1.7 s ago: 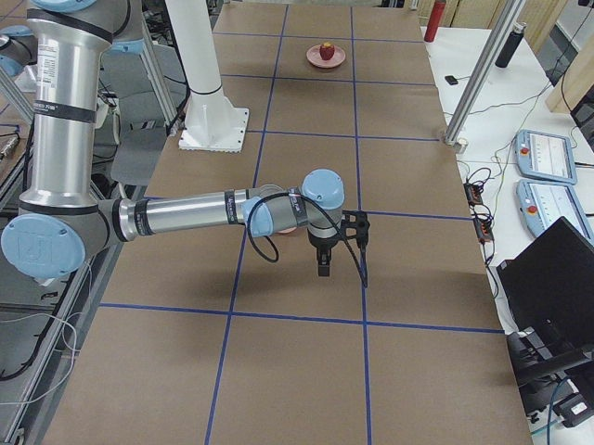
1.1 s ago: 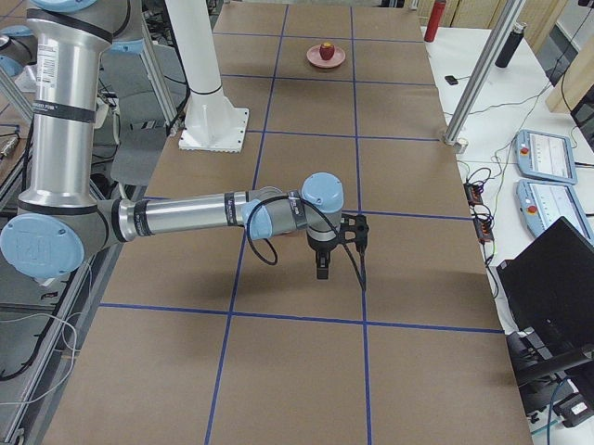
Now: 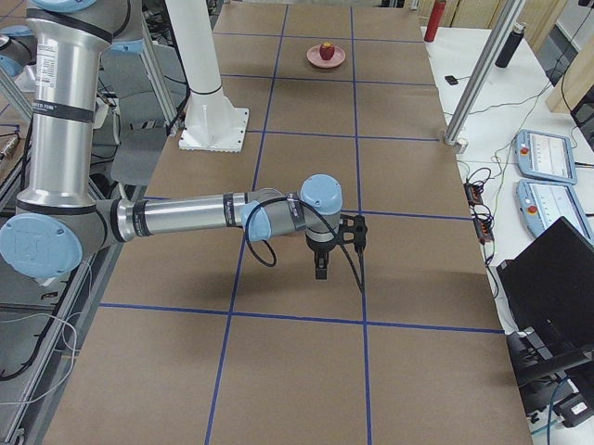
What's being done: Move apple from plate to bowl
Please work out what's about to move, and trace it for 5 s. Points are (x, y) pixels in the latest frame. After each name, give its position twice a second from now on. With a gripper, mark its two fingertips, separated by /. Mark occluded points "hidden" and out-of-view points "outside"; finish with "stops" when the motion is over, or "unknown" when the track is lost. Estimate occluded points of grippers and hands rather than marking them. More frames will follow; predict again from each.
pink bowl: (284, 217) (284, 217) (284, 217) (284, 217) (284, 217) (284, 217) (284, 217) (284, 217) (288, 210) (303, 184) (317, 158)
robot's right gripper: (321, 245)/(321, 274) (319, 253)/(322, 283) (316, 251)/(320, 281) (316, 250)/(319, 280) (316, 239)/(319, 268) (310, 219)/(311, 245) (292, 212)/(293, 236) (287, 216)/(289, 237) (287, 224)/(287, 231) (289, 206)/(289, 207) (320, 159)/(320, 160)

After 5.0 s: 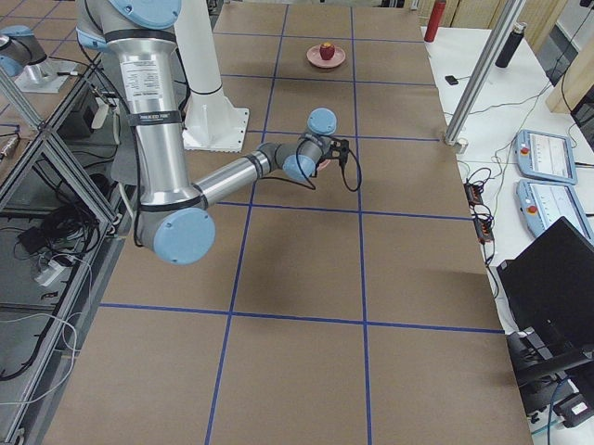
pink bowl: (317, 158) (331, 147) (345, 136) (357, 127) stops
robot's left gripper: outside/(323, 2) outside/(324, 3) outside/(324, 3) outside/(324, 4) outside/(324, 5) (327, 13)/(325, 20) (325, 25)/(325, 34) (326, 38)/(326, 46) (327, 41)/(328, 50) (330, 45)/(330, 53) (330, 46)/(330, 54)
robot's right gripper: (320, 159)/(320, 160) (345, 140)/(345, 141) (354, 135)/(353, 136) (351, 136)/(351, 136) (350, 133)/(348, 138) (355, 127)/(348, 145) (343, 178)/(340, 202) (319, 216)/(319, 242) stops

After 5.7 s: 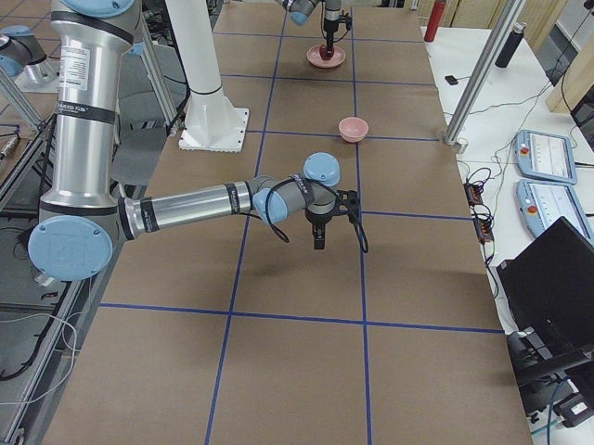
red apple: (327, 51) (329, 44) (338, 71) (347, 97) (354, 112) (353, 118) (353, 124) stops
robot's left gripper: (328, 49)/(328, 56) (329, 42)/(330, 48) (332, 67)/(335, 74) (350, 97)/(354, 106) (357, 112)/(361, 122) (353, 118)/(357, 128) (351, 120)/(354, 131) (351, 118)/(354, 131) (349, 108)/(352, 121) (336, 63)/(335, 73) (337, 19)/(331, 28)

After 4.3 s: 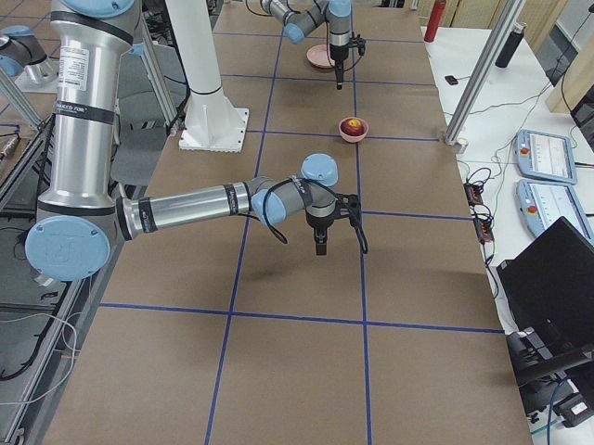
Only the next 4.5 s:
robot's left gripper: (341, 84)/(342, 95) (337, 36)/(333, 46) (330, 9)/(325, 18) (327, 8)/(322, 17) (327, 8)/(322, 15) outside/(325, 4) outside/(323, 1) stops
robot's right gripper: (320, 226)/(321, 252) (320, 227)/(321, 252) (320, 226)/(321, 251) (319, 223)/(321, 249) (320, 224)/(322, 250) (333, 218)/(335, 243) (330, 219)/(331, 245) (330, 221)/(332, 247) (333, 225)/(334, 250) (334, 225)/(335, 250)

